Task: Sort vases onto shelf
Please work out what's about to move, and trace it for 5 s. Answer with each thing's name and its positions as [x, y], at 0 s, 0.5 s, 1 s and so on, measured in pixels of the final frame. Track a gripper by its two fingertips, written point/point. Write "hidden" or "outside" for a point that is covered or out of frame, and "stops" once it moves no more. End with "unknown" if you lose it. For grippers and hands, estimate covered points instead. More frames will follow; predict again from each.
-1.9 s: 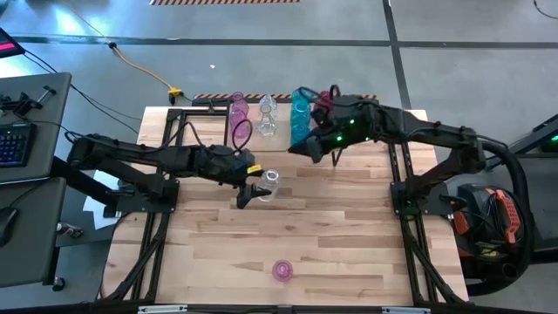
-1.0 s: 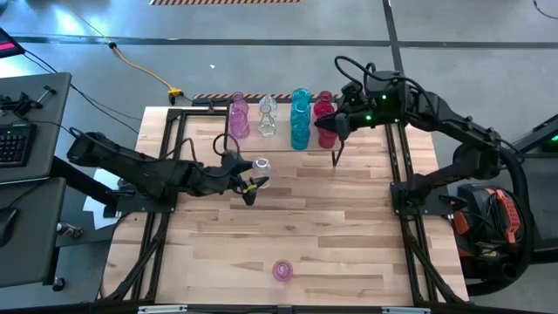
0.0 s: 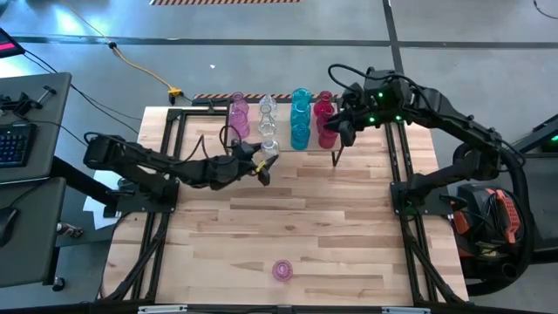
clear glass vase: [269, 153] [269, 145] [268, 141] stops
robot's left gripper: [267, 144]/[278, 155] [265, 136]/[276, 146] [265, 132]/[275, 142] stops
robot's right gripper: [323, 125]/[326, 121] [350, 120]/[352, 115] [362, 141]/[362, 136] [354, 155]/[353, 151] [347, 163]/[346, 159] [346, 167]/[345, 163] [344, 170]/[343, 166] [342, 175]/[342, 172] stops

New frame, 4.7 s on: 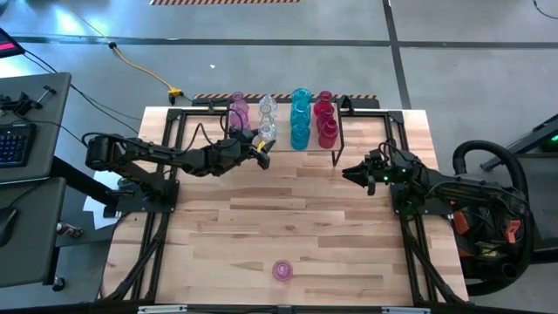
robot's left gripper: [264, 131]/[274, 140] [263, 130]/[275, 141] [263, 131]/[275, 141] [262, 130]/[274, 141] [262, 130]/[274, 140] [261, 132]/[275, 143] [261, 130]/[275, 141] [259, 127]/[273, 139] [261, 124]/[275, 137] [255, 119]/[269, 134] [258, 137]/[266, 158]

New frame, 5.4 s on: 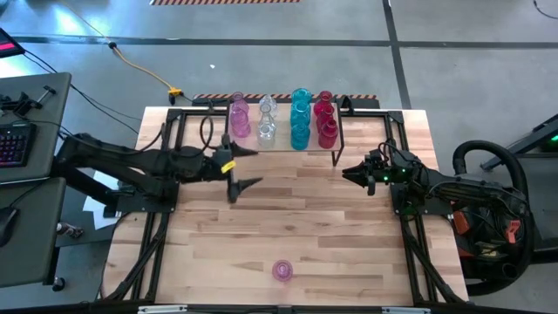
robot's left gripper: [259, 153]/[263, 177] [259, 197]/[256, 223] [273, 226]/[268, 252] [281, 245]/[274, 269] [284, 255]/[276, 278] [288, 261]/[279, 283] [289, 260]/[279, 282] [288, 263]/[280, 280] [287, 266]/[281, 279] stops

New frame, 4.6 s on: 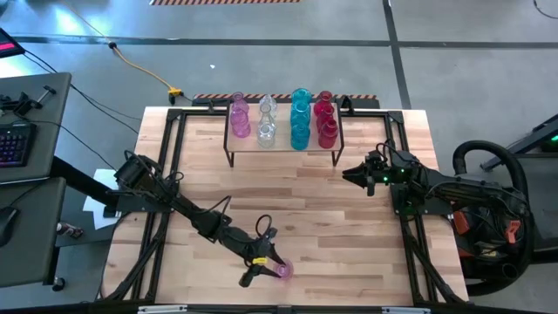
pink glass vase: [283, 270] [282, 263] [280, 257] [278, 250] [266, 228] [254, 193] [244, 160] [240, 146] [238, 142] stops
robot's left gripper: [285, 269]/[281, 278] [285, 268]/[281, 277] [285, 266]/[282, 274] [281, 249]/[278, 258] [269, 223]/[268, 232] [257, 183]/[258, 192] [244, 147]/[247, 154] [238, 131]/[242, 136] [235, 127]/[239, 132] stops

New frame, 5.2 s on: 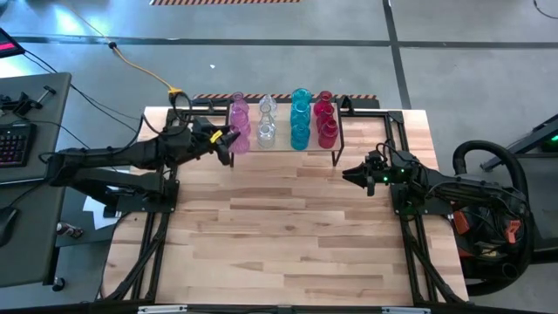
robot's left gripper: [235, 126]/[240, 131] [236, 124]/[241, 129] [235, 123]/[240, 128] [237, 122]/[242, 128] [236, 122]/[242, 127] [235, 121]/[241, 126] [236, 120]/[241, 126] [235, 119]/[241, 124] [235, 118]/[242, 125] [234, 117]/[242, 123] [234, 113]/[242, 120]

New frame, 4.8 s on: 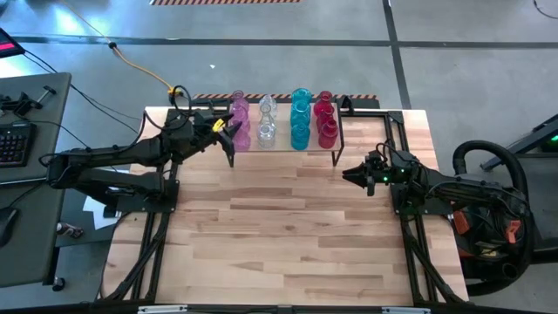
robot's left gripper: [234, 114]/[242, 121] [232, 103]/[240, 111] [227, 135]/[233, 145] [234, 144]/[240, 154] [239, 146]/[244, 155] [239, 142]/[245, 152] [243, 145]/[249, 154] [247, 145]/[252, 155] [210, 146]/[212, 157] [218, 158]/[219, 169] [223, 164]/[224, 174]

